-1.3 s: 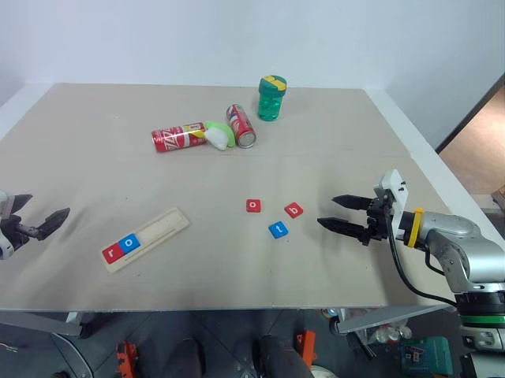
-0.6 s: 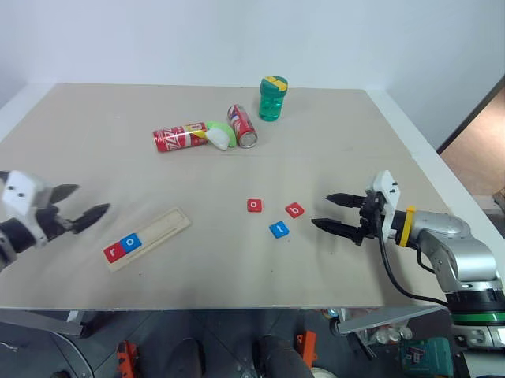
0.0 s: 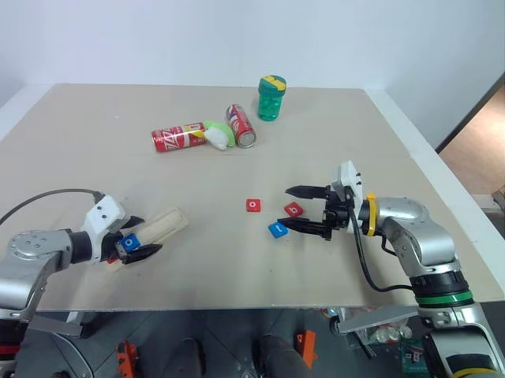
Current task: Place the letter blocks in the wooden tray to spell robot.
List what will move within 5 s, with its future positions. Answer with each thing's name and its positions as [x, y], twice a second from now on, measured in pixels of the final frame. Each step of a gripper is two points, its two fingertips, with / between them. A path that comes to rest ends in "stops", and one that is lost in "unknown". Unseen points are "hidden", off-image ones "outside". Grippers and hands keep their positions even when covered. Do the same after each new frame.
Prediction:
wooden tray: [145, 240] [173, 240] [200, 240] [226, 238] [228, 237] stops
red letter r block: [113, 253] [141, 247] [170, 240] [196, 232] [199, 231] stops
blue letter o block: [129, 243] [158, 241] [186, 238] [213, 233] [215, 232] stops
left gripper: [144, 220]/[163, 246] [175, 222]/[186, 249] [205, 224]/[209, 252] [234, 223]/[231, 253] [232, 211]/[236, 243] [225, 202]/[237, 234] [216, 206]/[238, 235] [220, 208]/[243, 237] [222, 209]/[245, 239] [224, 210]/[247, 241] [229, 212]/[250, 244]
right gripper: [285, 191]/[277, 220] [285, 192]/[277, 222] [285, 192]/[278, 223] [286, 194]/[278, 225] [297, 189]/[284, 215] [305, 187]/[287, 207] [309, 197]/[285, 210] [307, 203]/[289, 210] [304, 202]/[291, 207] [302, 201]/[288, 209] [301, 196]/[288, 212]

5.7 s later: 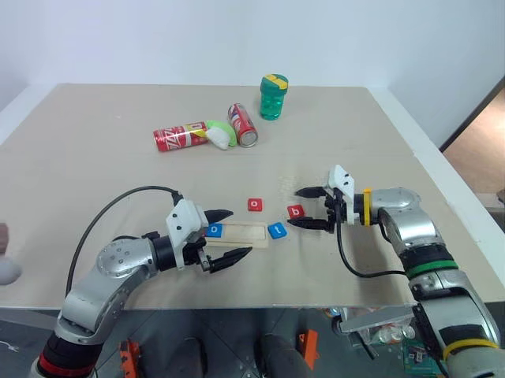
red letter b block: [296, 211] [294, 215] [295, 208] [242, 220] [234, 231] [229, 231] [229, 229] [229, 229] [228, 230] stops
left gripper: [234, 213]/[252, 248] [230, 214]/[249, 248] [221, 209]/[243, 241] [186, 219]/[212, 243] [188, 218]/[214, 242] [192, 224]/[218, 249] [192, 225]/[219, 250] [199, 230]/[221, 261] [196, 232]/[219, 262] [193, 231]/[216, 259] [192, 229]/[216, 257]
right gripper: [294, 194]/[286, 220] [294, 208]/[290, 223] [297, 202]/[290, 213] [242, 213]/[239, 228] [235, 222]/[231, 239] [229, 223]/[225, 239] [229, 216]/[224, 244] [243, 170]/[230, 199] [236, 181]/[226, 202] [232, 204]/[229, 213] [232, 211]/[230, 215]

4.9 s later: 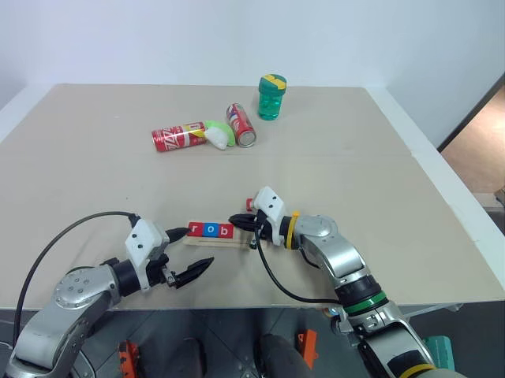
red letter r block: [195, 229] [195, 229] [192, 229] [192, 229] [190, 228] [190, 229] [191, 229] [191, 229] [195, 238] [198, 245] [200, 246]
red letter o block: [253, 205] [253, 205] [251, 205] [250, 205] [248, 203] [247, 200] [241, 215] [237, 228] [239, 226] stops
left gripper: [191, 229]/[215, 258] [197, 228]/[219, 257] [205, 236]/[224, 269] [205, 238]/[223, 271] [204, 234]/[224, 266] [203, 231]/[223, 263] [192, 223]/[215, 250] [186, 219]/[212, 242] [188, 219]/[213, 243] [188, 219]/[212, 244] [195, 225]/[218, 251]
right gripper: [229, 218]/[229, 220] [243, 180]/[235, 191] [252, 188]/[245, 213] [251, 189]/[244, 216] [251, 190]/[241, 212] [250, 192]/[242, 207] [242, 208]/[238, 223] [238, 221]/[235, 237] [237, 218]/[233, 244] [235, 211]/[230, 242] [250, 216]/[248, 225]

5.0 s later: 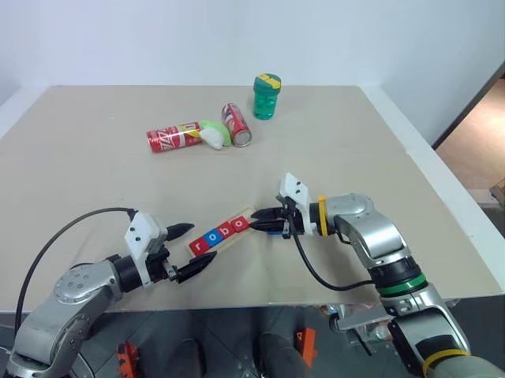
red letter r block: [200, 246] [200, 246] [201, 248] [202, 249] [201, 249] [202, 249] [202, 249] [202, 249] [201, 249] [192, 236] [186, 227]
blue letter o block: [213, 238] [213, 238] [213, 239] [215, 239] [213, 239] [214, 239] [214, 239] [214, 239] [214, 239] [206, 231] [201, 226]
red letter b block: [226, 230] [226, 230] [224, 229] [226, 229] [224, 228] [225, 228] [225, 228] [225, 228] [225, 228] [220, 225] [217, 224]
left gripper: [195, 225]/[218, 251] [196, 224]/[219, 252] [196, 227]/[218, 254] [204, 229]/[224, 258] [209, 223]/[229, 253] [195, 210]/[219, 233] [189, 206]/[216, 227] [191, 208]/[218, 229] stops
right gripper: [250, 216]/[248, 225] [242, 228]/[242, 230] [242, 221]/[242, 225] [269, 205]/[265, 219] [267, 203]/[261, 228] [243, 188]/[237, 200] [234, 191]/[232, 195] [234, 196]/[234, 198] [235, 196]/[234, 198] [237, 198]/[236, 200] [241, 205]/[241, 207]

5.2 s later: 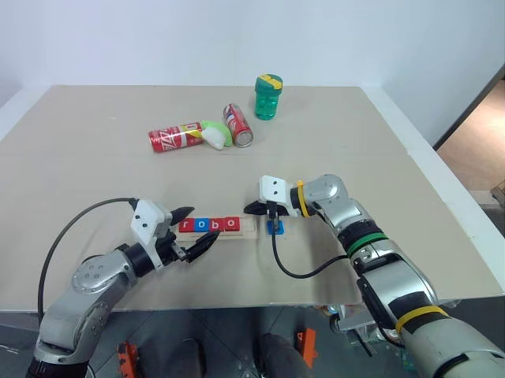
blue letter t block: [275, 227] [275, 227] [274, 227] [275, 227] [273, 227] [262, 227] [251, 228] stops
left gripper: [195, 208]/[220, 231] [203, 213]/[225, 240] [211, 221]/[230, 253] [212, 224]/[231, 258] [209, 226]/[229, 257] [207, 224]/[228, 255] [205, 223]/[227, 252] [204, 223]/[226, 253] [202, 226]/[224, 256] stops
right gripper: [244, 209]/[243, 211] [259, 212]/[258, 224] [277, 214]/[276, 236] [276, 212]/[274, 241] [268, 214]/[265, 238] [258, 216]/[254, 236] [247, 219]/[244, 235] [249, 209]/[239, 239] [258, 196]/[248, 218] [265, 210]/[265, 213] [255, 219]/[254, 222]

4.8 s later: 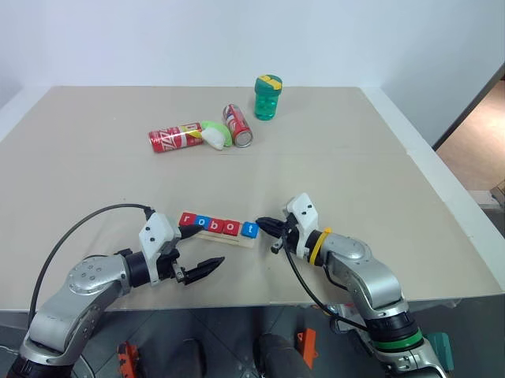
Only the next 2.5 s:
right gripper: [256, 220]/[256, 222] [252, 218]/[252, 221] [261, 225]/[260, 227] [253, 229]/[253, 231] [256, 229]/[256, 232] [260, 230]/[260, 232]

